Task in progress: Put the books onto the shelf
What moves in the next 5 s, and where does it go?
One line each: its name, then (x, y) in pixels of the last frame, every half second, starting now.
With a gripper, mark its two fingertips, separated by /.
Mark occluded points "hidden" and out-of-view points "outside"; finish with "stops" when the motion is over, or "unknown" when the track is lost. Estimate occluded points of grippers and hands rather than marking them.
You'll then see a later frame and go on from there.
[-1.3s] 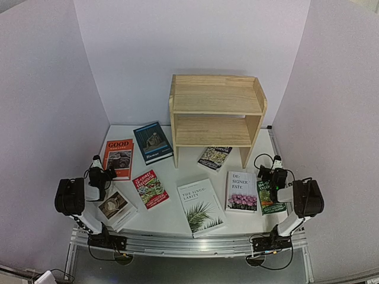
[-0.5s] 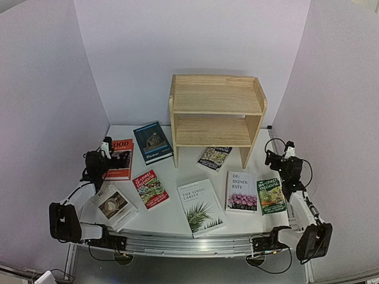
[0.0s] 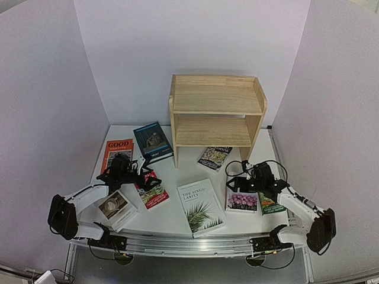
white palm leaf book: (201, 208) (198, 205) (194, 203) (191, 201) (190, 195) (189, 187) (177, 173) (159, 166) (150, 168) (154, 174) (153, 154)
left gripper: (153, 169)/(162, 181) (157, 169)/(165, 181) (162, 169)/(168, 181) (166, 169)/(171, 180) (170, 171)/(174, 182) (170, 171)/(175, 179) (159, 164)/(164, 168) (143, 160)/(147, 163) (135, 163)/(139, 165) (134, 158)/(140, 160) (94, 135)/(110, 139)
right gripper: (226, 184)/(235, 176) (216, 183)/(223, 177) (206, 182)/(210, 179) (196, 182)/(199, 180) (194, 176)/(197, 176) (193, 169)/(198, 172) (179, 172)/(188, 178) (157, 178)/(163, 186) (149, 175)/(149, 184) (153, 176)/(151, 180) (153, 156)/(157, 155)

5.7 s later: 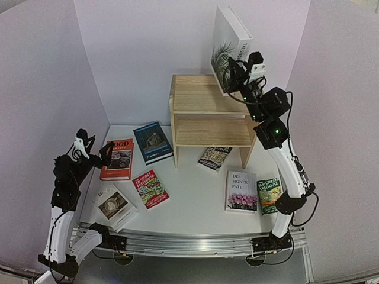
white palm leaf book: (230, 50) (256, 62) (263, 76) (259, 73) stops
left gripper: (95, 135)/(113, 141) (97, 137)/(115, 143) (98, 138)/(116, 144) (100, 138)/(118, 144) (99, 138)/(117, 144) (100, 139)/(117, 145) (100, 139)/(118, 145) (100, 140)/(118, 146) (106, 151)/(120, 156) (113, 166)/(123, 172) (121, 180)/(127, 185)
right gripper: (230, 57)/(239, 60) (254, 68)/(263, 68) (261, 77)/(270, 77) (257, 74)/(265, 73) (256, 73)/(265, 73) (258, 75)/(267, 75) (257, 77)/(267, 77) (254, 79)/(268, 78) (252, 88)/(268, 86) (251, 101)/(268, 97) (248, 116)/(266, 110)

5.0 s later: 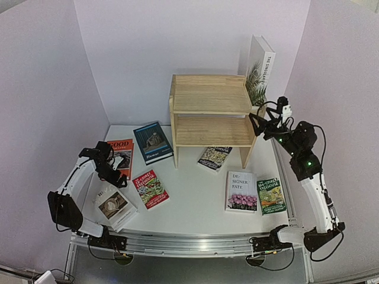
blue Humor book: (153, 143) (153, 143) (153, 143) (151, 144) (145, 147) (141, 167) (146, 185) (147, 187) (146, 186) (157, 189) (163, 185)
left gripper: (120, 181)/(126, 186) (131, 168)/(136, 174) (147, 160)/(152, 166) (150, 157)/(153, 163) (140, 156)/(142, 160) (135, 173)/(136, 178) (140, 199)/(141, 203) (138, 204)/(140, 209) (140, 200)/(140, 215) (134, 168)/(140, 182) (142, 160)/(144, 177)
right gripper: (249, 114)/(267, 108) (240, 137)/(255, 135) (239, 140)/(252, 140) (233, 145)/(245, 146) (216, 156)/(227, 157) (185, 172)/(196, 171) (160, 185)/(173, 193) (149, 185)/(161, 192) (152, 184)/(157, 187) (163, 187)/(167, 189) (172, 187)/(175, 189)

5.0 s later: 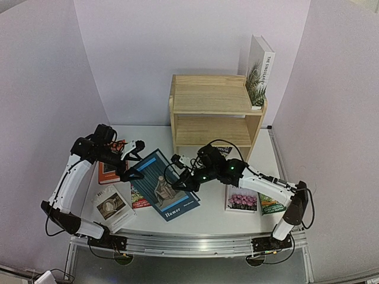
blue Humor book: (163, 185) (162, 178) (149, 169) (142, 169) (135, 170) (142, 172) (145, 137) (195, 95) (233, 70) (243, 71) (246, 71)
left gripper: (142, 160)/(144, 177) (147, 167)/(152, 173) (136, 160)/(139, 163) (126, 162)/(130, 164) (117, 164)/(120, 164) (112, 164)/(118, 149) (96, 133)/(100, 129) (97, 132)/(101, 130) (99, 134)/(103, 133) stops
right gripper: (172, 187)/(175, 189) (173, 181)/(181, 185) (172, 166)/(181, 173) (154, 168)/(160, 176) (137, 169)/(138, 178) (141, 171)/(141, 177) (149, 141)/(156, 141) (195, 103)/(204, 102) (229, 81)/(239, 80) (237, 81)/(247, 80) (240, 82)/(251, 82)

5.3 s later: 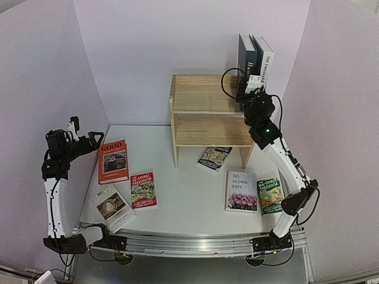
left gripper: (100, 134)/(104, 133) (100, 134)/(105, 133) (101, 134)/(105, 133) (101, 135)/(105, 133) (102, 135)/(106, 134) (103, 135)/(107, 134) (104, 136)/(108, 135) (105, 137)/(109, 136) (106, 138)/(110, 136) (106, 138)/(110, 137) (108, 142)/(113, 145)
right gripper: (241, 83)/(252, 83) (244, 82)/(254, 83) (246, 81)/(256, 82) (247, 82)/(257, 83) (246, 82)/(257, 84) (246, 82)/(256, 84) (245, 83)/(257, 86) (243, 86)/(258, 89) (243, 90)/(259, 92) (237, 95)/(255, 96) (226, 102)/(244, 100)

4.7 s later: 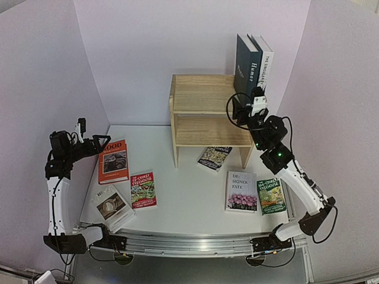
orange Good Morning book: (113, 162) (113, 162) (113, 162) (113, 161) (114, 159) (119, 161) (137, 177) (140, 183) (145, 186) (151, 188) (161, 191)
left gripper: (107, 138)/(111, 137) (110, 146)/(115, 151) (121, 174)/(126, 181) (122, 175)/(126, 182) (122, 172)/(124, 177) (123, 173)/(125, 177) (136, 193)/(138, 198) (140, 202)/(141, 207) (142, 203)/(144, 208) (136, 179)/(143, 189) (137, 166)/(145, 177)
right gripper: (233, 98)/(252, 99) (220, 106)/(236, 101) (208, 122)/(221, 115) (203, 132)/(215, 125) (193, 139)/(204, 133) (167, 156)/(178, 155) (158, 167)/(170, 170) (150, 179)/(162, 187) (151, 176)/(160, 182) (155, 178)/(159, 180) (160, 179)/(164, 180)

